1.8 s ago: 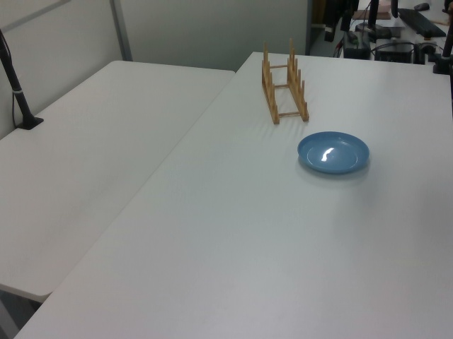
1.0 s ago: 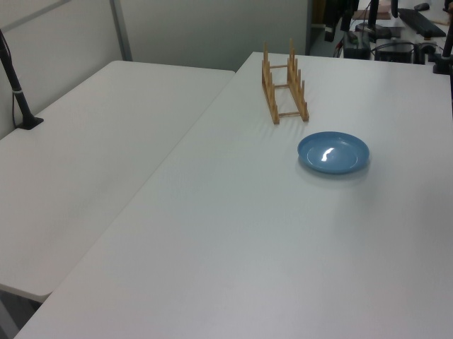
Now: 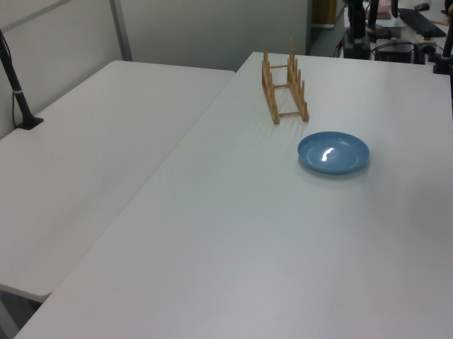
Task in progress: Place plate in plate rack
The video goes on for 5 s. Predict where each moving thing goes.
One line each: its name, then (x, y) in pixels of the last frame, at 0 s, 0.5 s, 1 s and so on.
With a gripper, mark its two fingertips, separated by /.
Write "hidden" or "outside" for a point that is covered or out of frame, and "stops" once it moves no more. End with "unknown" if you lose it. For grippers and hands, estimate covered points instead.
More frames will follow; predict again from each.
blue plate: (333, 153) (333, 153) (333, 153) (333, 153) (332, 152) (317, 152) (303, 147) (292, 128) (278, 99) (267, 53) (279, 14)
gripper: (354, 36)/(356, 50) (346, 73)/(348, 90) (335, 105)/(332, 122) (329, 117)/(325, 134) (326, 132)/(322, 143) (323, 136)/(321, 140) (313, 124)/(313, 124) (305, 102)/(305, 103) (295, 78)/(295, 79) (289, 34)/(289, 34) outside

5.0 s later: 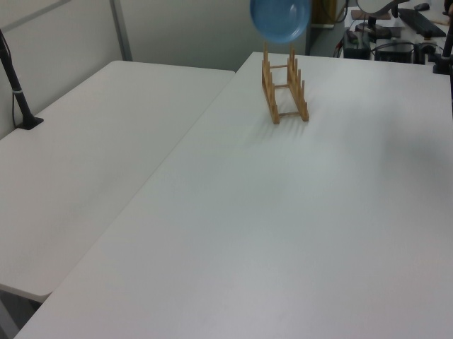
blue plate: (280, 11) (296, 2) (303, 0) (299, 3) (290, 11) (288, 21) (284, 25) (282, 24) (281, 24) (282, 23) (283, 20)
gripper: outside outside outside outside outside (310, 6)/(309, 6) (311, 13)/(310, 14) (308, 10)/(307, 10) (305, 7)/(304, 7) (309, 9)/(308, 10) (310, 1)/(309, 2)

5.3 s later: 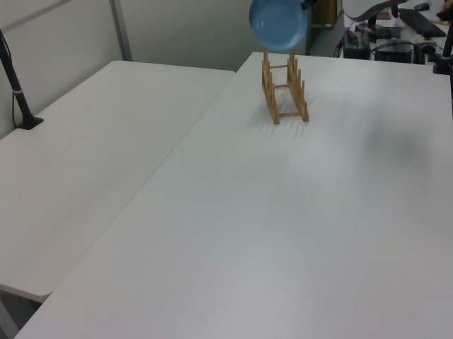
blue plate: (279, 20) (288, 26) (304, 21) (304, 14) (297, 21) (289, 36) (285, 41) (283, 50) (282, 55) (281, 61) (279, 61)
gripper: (305, 6)/(304, 6) (314, 13)/(313, 13) outside outside outside (293, 3)/(293, 5) (287, 9)/(287, 11) (285, 19)/(285, 20) (285, 18)/(284, 25) (286, 10)/(284, 33) (287, 5)/(283, 34)

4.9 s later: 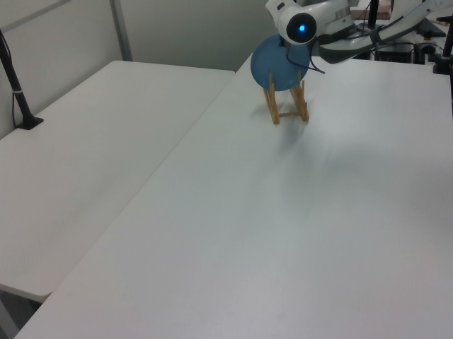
gripper: (287, 5)/(283, 34) (288, 3)/(281, 31) outside/(277, 28) (283, 5)/(276, 33) (282, 13)/(274, 41) (277, 25)/(268, 52) (270, 40)/(254, 64) (285, 54)/(260, 69) (316, 52)/(289, 62) (341, 32)/(322, 42) (339, 24)/(327, 34)

